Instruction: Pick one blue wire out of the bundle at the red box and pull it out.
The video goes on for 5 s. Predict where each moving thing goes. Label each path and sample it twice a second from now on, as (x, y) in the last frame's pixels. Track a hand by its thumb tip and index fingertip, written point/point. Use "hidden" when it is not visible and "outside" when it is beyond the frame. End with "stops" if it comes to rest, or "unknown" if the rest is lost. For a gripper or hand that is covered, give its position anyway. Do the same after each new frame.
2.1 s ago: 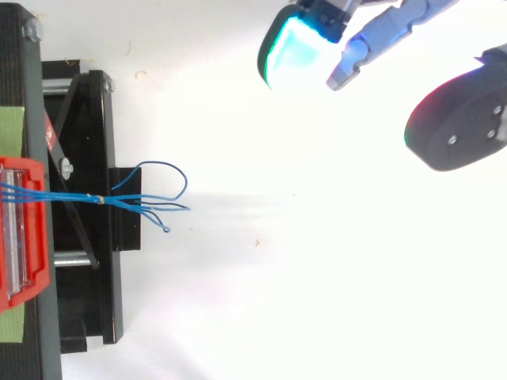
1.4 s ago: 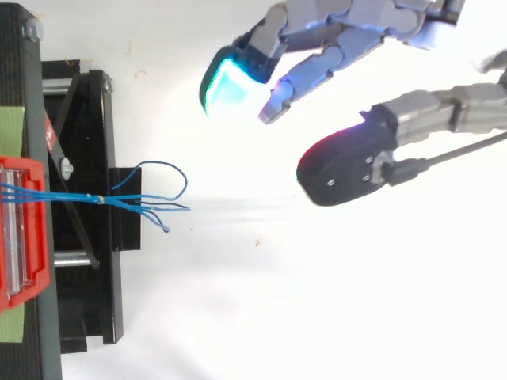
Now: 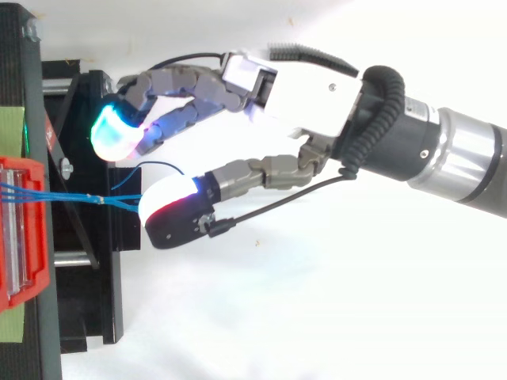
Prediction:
blue wire bundle: (97, 199) (97, 199) (98, 200) (99, 200) (101, 203) (103, 202) (106, 198) (107, 191) (110, 196) (120, 202) (125, 205)
robot hand with glowing fingertips: (142, 213)/(104, 156) (133, 264)/(97, 196) (127, 280)/(93, 218) (122, 256)/(93, 218) (107, 253)/(82, 223) (98, 240)/(79, 223) (93, 222)/(82, 221) (88, 211)/(84, 216) (84, 215)/(84, 224) (115, 234)/(113, 228) (142, 249)/(129, 232)

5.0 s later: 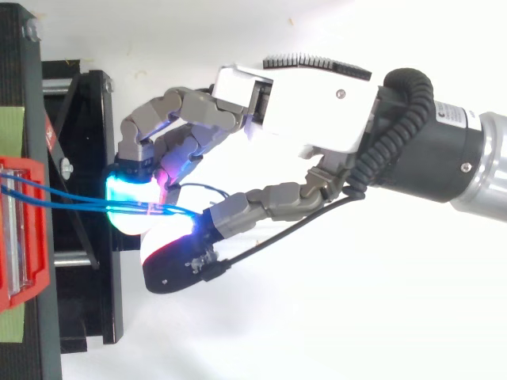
blue wire bundle: (125, 205) (125, 202) (130, 208) (137, 214) (141, 216) (140, 215) (139, 215) (139, 213) stops
robot hand with glowing fingertips: (142, 249)/(129, 232) (124, 222)/(133, 229) (118, 227)/(129, 233) (126, 239)/(137, 238) (126, 244)/(137, 241) (126, 245)/(133, 241) (126, 245)/(129, 241) (131, 239)/(137, 239) (132, 236)/(139, 239) (141, 244)/(136, 237) (147, 253)/(130, 235)

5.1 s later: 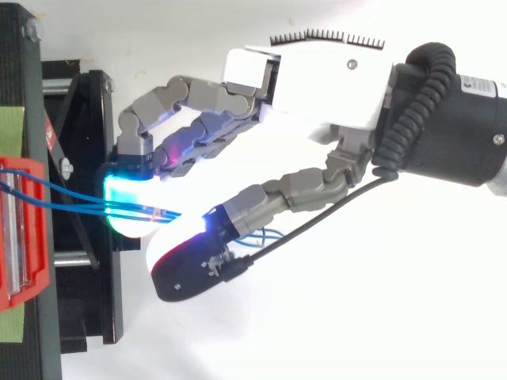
robot hand with glowing fingertips: (147, 255)/(129, 234) (135, 236)/(139, 233) (128, 228)/(145, 233) (120, 223)/(147, 235) (126, 230)/(148, 236) (127, 232)/(145, 236) (134, 253)/(140, 240) (136, 255)/(132, 231) (143, 257)/(132, 230) (140, 245)/(137, 237) (129, 235)/(139, 239)

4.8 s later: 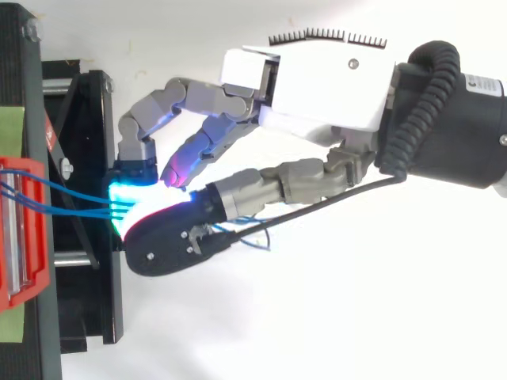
robot hand with glowing fingertips: (122, 226)/(135, 239) (139, 247)/(145, 239) (159, 260)/(141, 243) (120, 222)/(139, 241) (125, 232)/(140, 241) (141, 239)/(151, 242) (162, 245)/(167, 243) (180, 250)/(175, 242) (180, 249)/(169, 240) (170, 244)/(166, 239) (168, 237)/(172, 238)

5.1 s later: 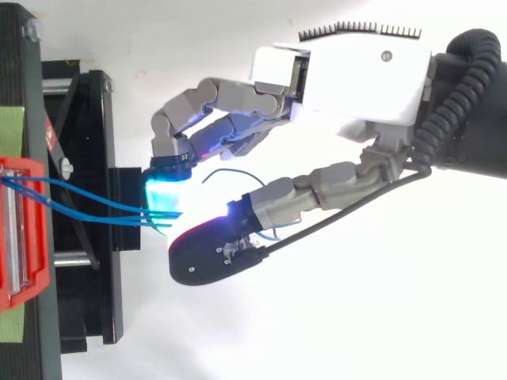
blue wire bundle: (154, 216) (154, 215) (168, 206) (173, 206) (169, 209) (168, 206) (171, 203) (175, 201) (177, 204) (176, 206) (170, 209)
robot hand with glowing fingertips: (168, 235)/(173, 237) (183, 246)/(179, 236) (189, 226)/(199, 226) (181, 219)/(194, 225) (196, 237)/(192, 228) (201, 243)/(192, 225) (196, 242)/(195, 223) (190, 234)/(197, 220) (184, 222)/(202, 223) (184, 220)/(199, 223) (188, 231)/(187, 224)

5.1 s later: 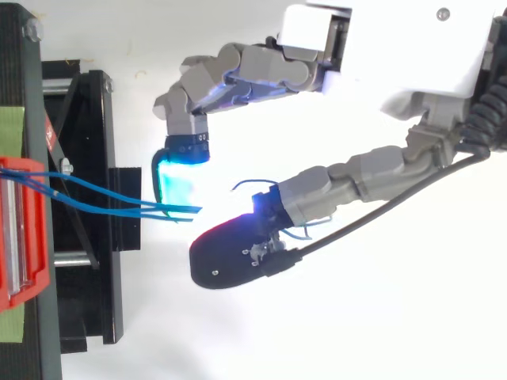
robot hand with glowing fingertips: (189, 234)/(185, 224) (189, 233)/(196, 225) (189, 238)/(199, 230) (191, 236)/(202, 228) (194, 239)/(202, 228) (193, 235)/(198, 226) (193, 234)/(197, 225) (192, 233)/(197, 224) (192, 233)/(197, 222) (189, 238)/(198, 225) (190, 240)/(196, 226)

